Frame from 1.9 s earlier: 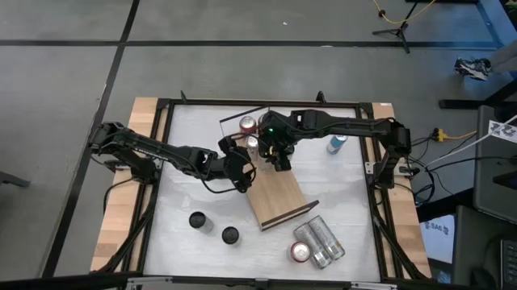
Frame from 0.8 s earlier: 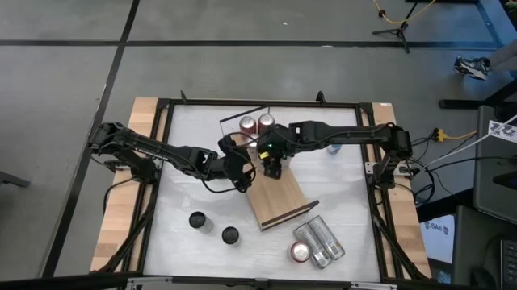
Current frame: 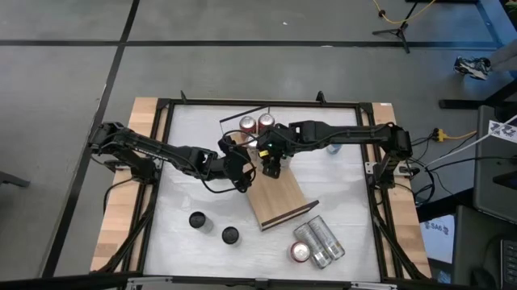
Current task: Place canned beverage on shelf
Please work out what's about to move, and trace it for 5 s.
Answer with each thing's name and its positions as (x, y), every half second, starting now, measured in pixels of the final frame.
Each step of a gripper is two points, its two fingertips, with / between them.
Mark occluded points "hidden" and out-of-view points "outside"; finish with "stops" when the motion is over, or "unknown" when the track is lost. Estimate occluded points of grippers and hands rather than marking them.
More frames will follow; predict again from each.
robot's right gripper: (262, 163)/(267, 149) (262, 163)/(267, 149) (262, 163)/(267, 149) (262, 165)/(267, 147) (263, 163)/(269, 144) (288, 151)/(294, 129) (319, 131)/(331, 110) (310, 143)/(322, 125) (301, 150)/(313, 135) (295, 150)/(307, 136) (286, 156)/(298, 141)

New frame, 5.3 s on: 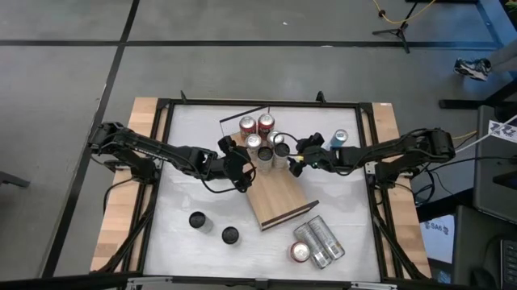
robot's right gripper: (286, 156)/(297, 142) (285, 155)/(297, 141) (298, 162)/(307, 146) (309, 183)/(306, 167) (313, 185)/(304, 171) (319, 202)/(306, 187) (332, 238)/(315, 218) (328, 258)/(316, 232) (322, 263)/(309, 239) (314, 264)/(301, 242) (313, 262)/(301, 240)

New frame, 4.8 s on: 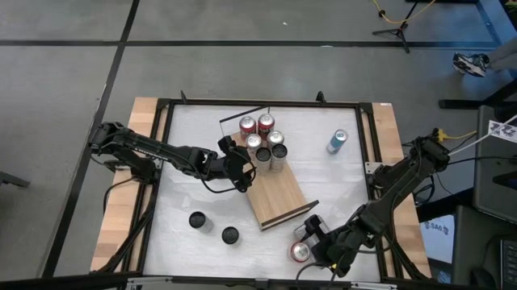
red soda can: (299, 251) (299, 251) (299, 251) (299, 251) (299, 251) (299, 251) (299, 254) (297, 258) (291, 261) (284, 212) (281, 195)
tall silver can with yellow print: (313, 246) (313, 246) (313, 246) (313, 246) (313, 246) (313, 246) (312, 246) (309, 249) (307, 250) (303, 252) (296, 258)
robot's right gripper: (314, 264)/(301, 242) (314, 261)/(301, 238) (309, 258)/(300, 234) (307, 263)/(298, 238) (303, 267)/(294, 243) (303, 265)/(294, 242) (300, 264)/(293, 247) (299, 268)/(292, 250) (296, 272)/(289, 250) (282, 222)/(281, 200) (279, 192)/(281, 173)

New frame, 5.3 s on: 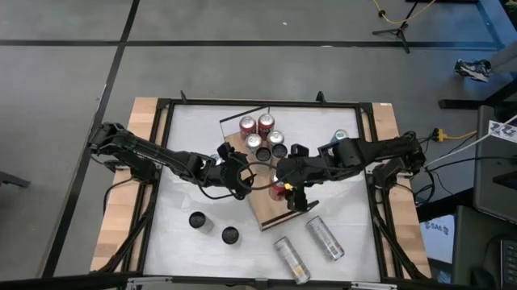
red soda can: (279, 187) (278, 187) (277, 185) (276, 186) (274, 185) (272, 185) (271, 186) stops
tall silver can with yellow print: (292, 260) (282, 267) (277, 269) (279, 267) (278, 268) (277, 269) stops
robot's left gripper: (248, 156)/(256, 174) (248, 156)/(257, 174) (248, 156)/(257, 174) (248, 156)/(257, 174) (248, 156)/(256, 174) (244, 162)/(250, 182) (243, 170)/(248, 191) stops
robot's right gripper: (279, 192)/(281, 173) (278, 191)/(281, 173) (278, 190)/(281, 172) (278, 190)/(281, 172) (270, 190)/(276, 173) (267, 194)/(272, 179) (266, 189)/(274, 175) (265, 187)/(273, 174) (264, 189)/(273, 174) (264, 193)/(273, 177) (265, 193)/(273, 177)

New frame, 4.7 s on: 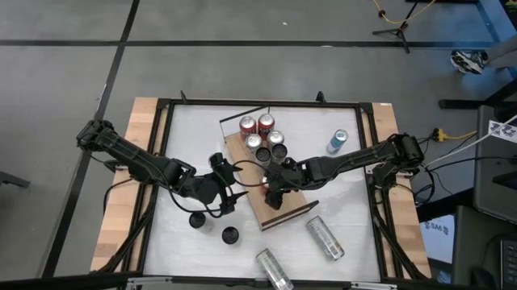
robot's left gripper: (243, 170)/(248, 191) (243, 170)/(248, 191) (243, 170)/(248, 191) (243, 170)/(248, 191) (247, 170)/(252, 191) (254, 172)/(259, 193) (269, 171)/(275, 192) (270, 171)/(277, 191) (267, 171)/(274, 191) stops
robot's right gripper: (264, 193)/(273, 177) (265, 193)/(273, 177) (265, 196)/(273, 180) (264, 197)/(274, 179) (266, 197)/(275, 180) (283, 192)/(291, 174) (301, 181)/(309, 162) stops

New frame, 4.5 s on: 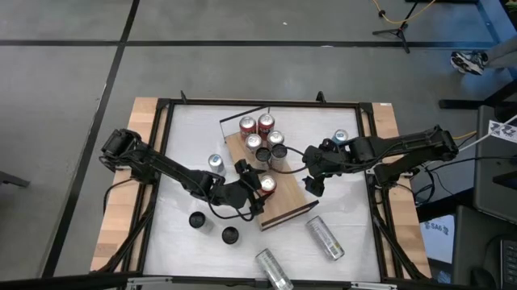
robot's left gripper: (266, 172)/(274, 191) (264, 173)/(272, 192) (263, 179)/(270, 198) (255, 176)/(262, 196) (241, 177)/(243, 196) (244, 177)/(245, 195) (255, 181)/(257, 200) stops
robot's right gripper: (303, 179)/(311, 160) (303, 179)/(311, 160) (303, 179)/(311, 160) (303, 178)/(311, 159) (302, 178)/(311, 159) (300, 177)/(309, 158) (297, 177)/(306, 158) (276, 190)/(276, 168) (265, 196)/(264, 173) stops

